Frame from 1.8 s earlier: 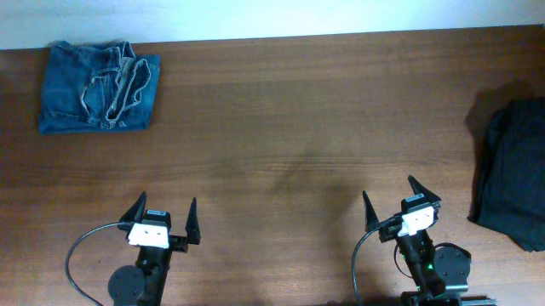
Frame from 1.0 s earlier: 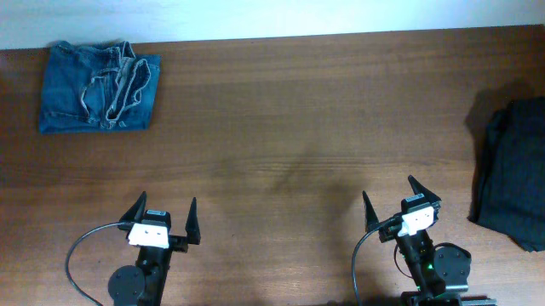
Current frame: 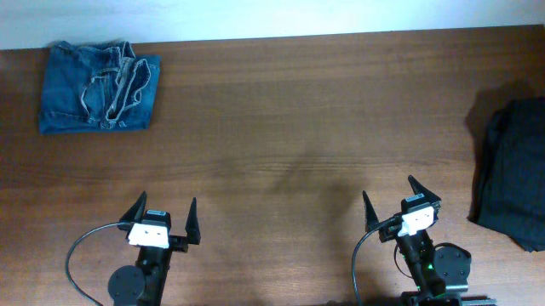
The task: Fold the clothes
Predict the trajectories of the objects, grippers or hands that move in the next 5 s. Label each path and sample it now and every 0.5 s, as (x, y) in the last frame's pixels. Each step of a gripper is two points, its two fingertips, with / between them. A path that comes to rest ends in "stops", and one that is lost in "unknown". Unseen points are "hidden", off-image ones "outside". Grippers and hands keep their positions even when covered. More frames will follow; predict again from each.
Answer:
black shorts: (516, 170) (516, 170) (516, 170) (516, 170) (516, 170) (516, 170) (516, 170) (516, 170) (516, 170) (516, 170) (515, 159)
robot's right gripper: (367, 192)/(410, 178) (353, 201)/(393, 179) (339, 221)/(373, 184) (395, 147)/(450, 133) (473, 79)/(519, 89) (514, 81)/outside (517, 104)/outside (506, 107)/outside (515, 117)/outside (538, 124)/outside (531, 115)/(533, 115)

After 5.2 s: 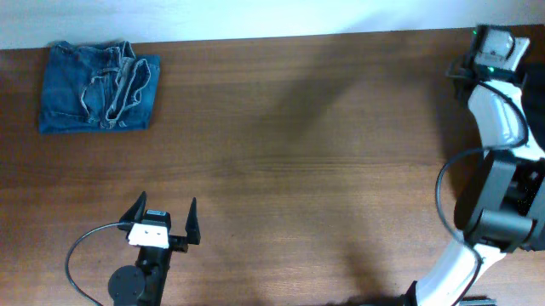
black shorts: (514, 151) (488, 131) (430, 127) (348, 129) (308, 136) (307, 136) (307, 136) (307, 136) (307, 136) (315, 134) (320, 134)
robot's right gripper: (520, 86)/(521, 87) (433, 49)/(435, 49) (340, 68)/(341, 68) (254, 78)/(262, 79) (263, 70)/(309, 66) (313, 71)/(351, 67) (292, 90)/(322, 80) (284, 105)/(298, 99) (296, 101)/(296, 101) (304, 106)/(304, 106) (308, 119)/(308, 119)

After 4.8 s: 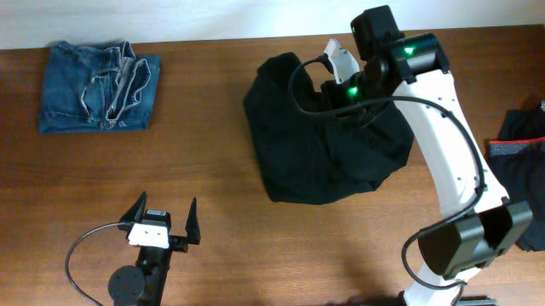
black shorts: (326, 132) (312, 139) (307, 147) (303, 156) (299, 164) (296, 165) (296, 165) (297, 161) (315, 137) (360, 84) (415, 100)
robot's left gripper: (143, 195)/(190, 199) (153, 190)/(200, 200) (155, 190)/(201, 201) (155, 190)/(201, 201) (160, 190)/(205, 203) (161, 191)/(206, 204) (162, 192)/(207, 205) stops
robot's right gripper: (318, 114)/(318, 114) (266, 132)/(267, 132) (241, 152)/(241, 152) (238, 166)/(243, 165) (230, 187)/(235, 185) (277, 122)/(319, 108) (274, 143)/(304, 123) (267, 151)/(277, 144) (280, 107)/(280, 107) (410, 20)/(410, 20) outside

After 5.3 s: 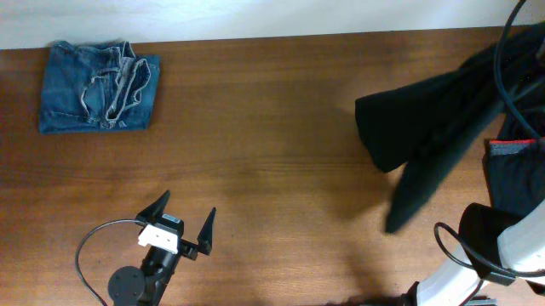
black shorts: (446, 117) (390, 129) (313, 148) (289, 154) (275, 165) (262, 186) (259, 193) stops
robot's left gripper: (166, 193)/(210, 207) (166, 193)/(210, 207) (166, 193)/(210, 207) (166, 193)/(210, 207) (166, 193)/(210, 207) (168, 194)/(211, 208) (179, 179)/(220, 202) (184, 127)/(219, 144) (178, 150)/(217, 137) (179, 172)/(216, 156) (197, 173)/(208, 168)
robot's right gripper: outside (432, 23)/(433, 23) (279, 64)/(282, 64) (209, 101)/(245, 89) (171, 128)/(211, 116) (238, 115)/(282, 101) (330, 85)/(374, 91) (346, 80)/(388, 88) stops

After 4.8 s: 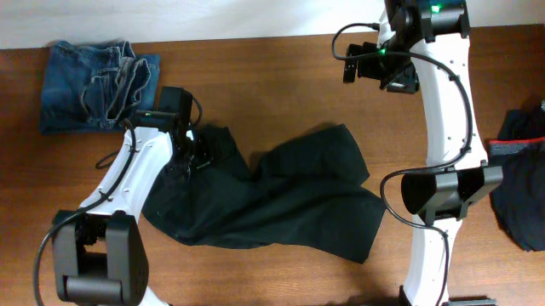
black shorts: (261, 195) (263, 196) (265, 192) (275, 187) (291, 180) (317, 168) (342, 156) (345, 154) (342, 155) stops
robot's left gripper: (183, 177)/(219, 160) (202, 177)/(202, 177) (193, 153)/(193, 153) (189, 144)/(190, 144) (255, 100)/(256, 100) (385, 90)/(386, 91) (350, 107)/(351, 107) (320, 102)/(321, 103) stops
robot's right gripper: (346, 80)/(388, 88) (357, 76)/(398, 86) (465, 49)/(515, 75) (499, 67)/outside (475, 70)/(528, 92) (463, 79)/(515, 100) (463, 78)/(515, 99) (443, 78)/(487, 98) (422, 93)/(457, 101) (395, 122)/(417, 117) (391, 117)/(404, 110)

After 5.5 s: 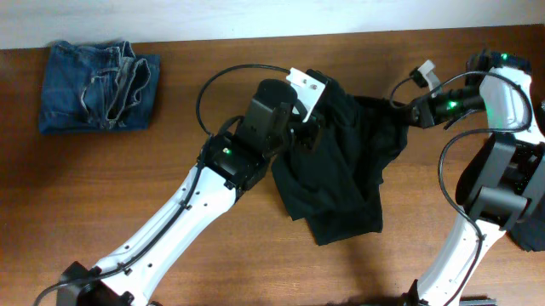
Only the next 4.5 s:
black shorts: (338, 156) (355, 122) (372, 88) (387, 89) (373, 116) (362, 112) (350, 107) (342, 120) (342, 128) (342, 128)
robot's left gripper: (319, 105)/(320, 106) (325, 76)/(326, 77) (317, 35)/(318, 36) (300, 42)/(301, 43) (239, 92)/(240, 93) (257, 57)/(259, 57) (261, 38)/(262, 38) (219, 34)/(262, 39) (244, 78)/(286, 93) (276, 145)/(312, 161)
robot's right gripper: (395, 120)/(395, 120) (427, 61)/(427, 60) (490, 28)/(491, 27) (528, 45)/(530, 45) outside (501, 47)/(502, 48) (446, 27)/(447, 27) (421, 36)/(448, 42) (435, 47)/(483, 58) (436, 46)/(485, 58)

